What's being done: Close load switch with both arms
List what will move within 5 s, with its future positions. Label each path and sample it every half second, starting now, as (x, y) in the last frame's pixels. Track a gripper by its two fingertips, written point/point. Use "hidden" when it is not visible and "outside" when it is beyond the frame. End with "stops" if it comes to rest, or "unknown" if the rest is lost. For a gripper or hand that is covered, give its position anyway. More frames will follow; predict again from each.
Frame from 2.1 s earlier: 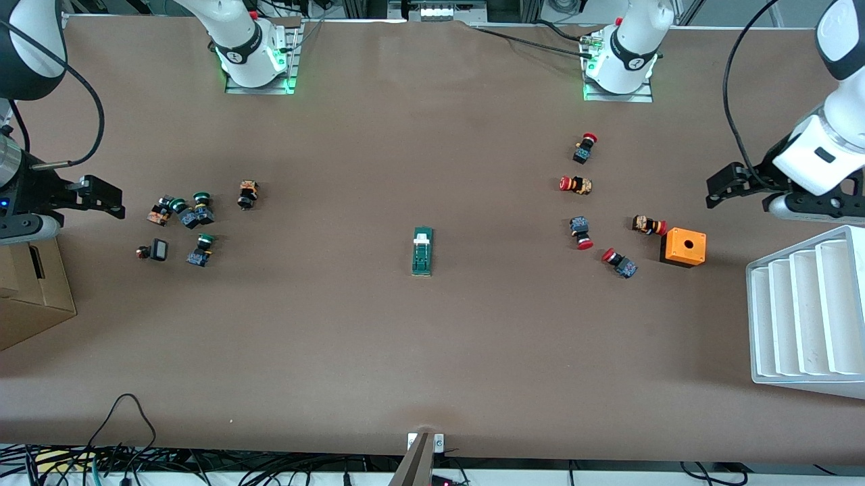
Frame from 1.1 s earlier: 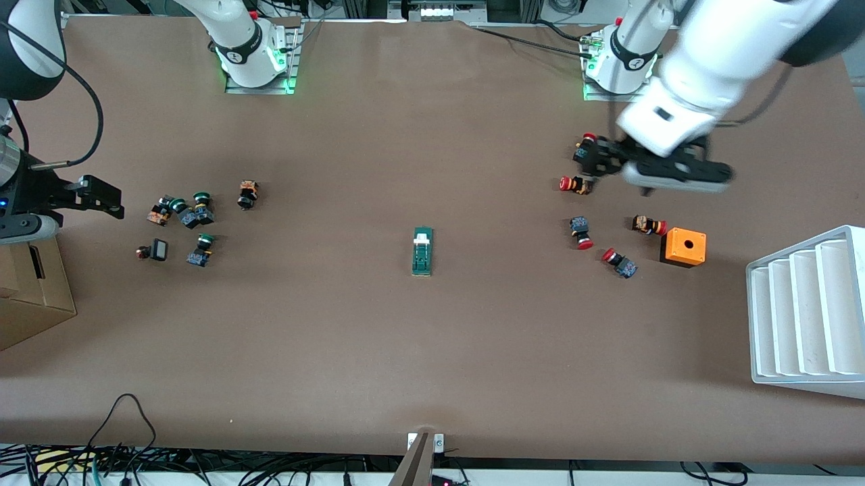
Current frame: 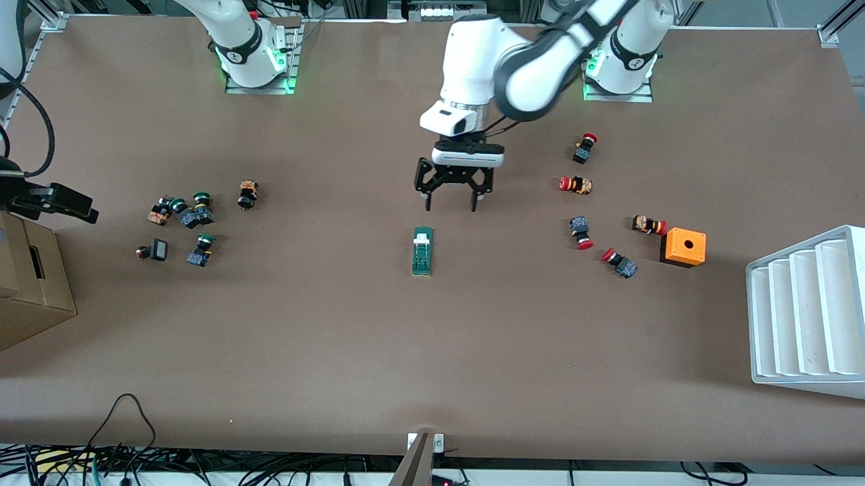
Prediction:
robot's left gripper: (429, 210)/(471, 211) (416, 214)/(453, 214) (411, 220)/(446, 221) (409, 228)/(443, 229) (407, 231)/(441, 233) (411, 236)/(438, 237) stops
robot's right gripper: (41, 215)/(94, 218) (85, 220)/(125, 233) (143, 239)/(170, 265) (219, 266)/(241, 299) (299, 271)/(315, 308) (362, 262)/(374, 298) (399, 244)/(409, 272) (414, 230)/(421, 249) stops

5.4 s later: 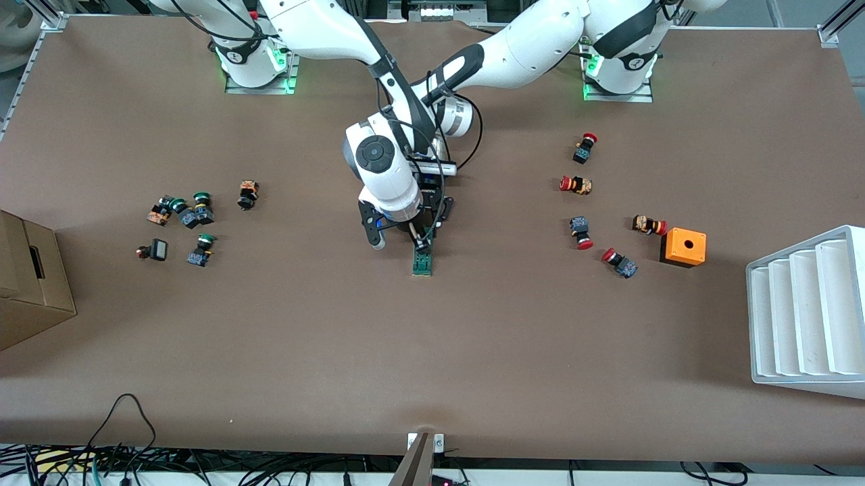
robot's right gripper: (420, 233)/(426, 250) (422, 234)/(427, 248) (422, 234)/(426, 245) (423, 234)/(426, 244) (423, 238)/(425, 245) (421, 250)/(423, 256) (415, 259)/(416, 265) (415, 268)/(416, 274) (414, 272)/(416, 278) (395, 276)/(398, 292) (292, 244)/(310, 280)

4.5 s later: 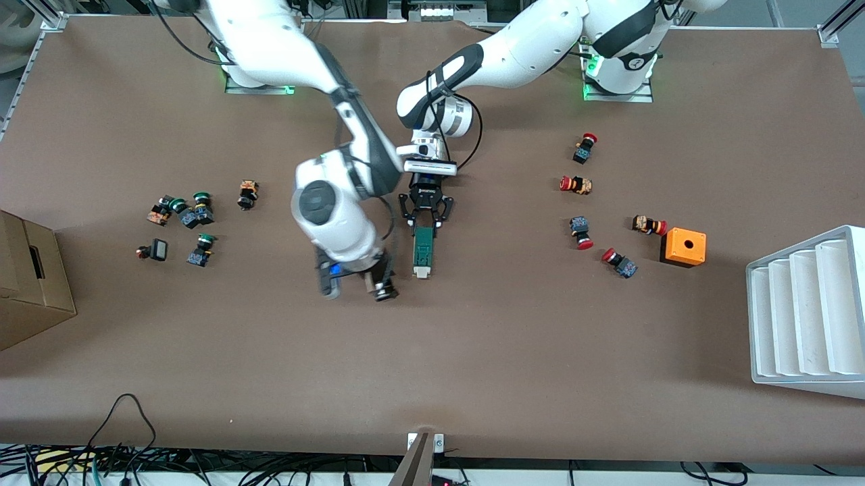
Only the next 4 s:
robot's left gripper: (414, 238)/(432, 239) (414, 239)/(438, 240) (405, 235)/(440, 234) (406, 234)/(446, 229) (436, 237)/(480, 229) (507, 249)/(556, 236) (579, 266)/(634, 257) (639, 274)/(693, 272) (702, 257)/(759, 260)
robot's right gripper: (392, 276)/(395, 293) (284, 242)/(303, 277) (151, 197)/(190, 213) (87, 181)/(137, 184) (86, 202)/(138, 204) stops

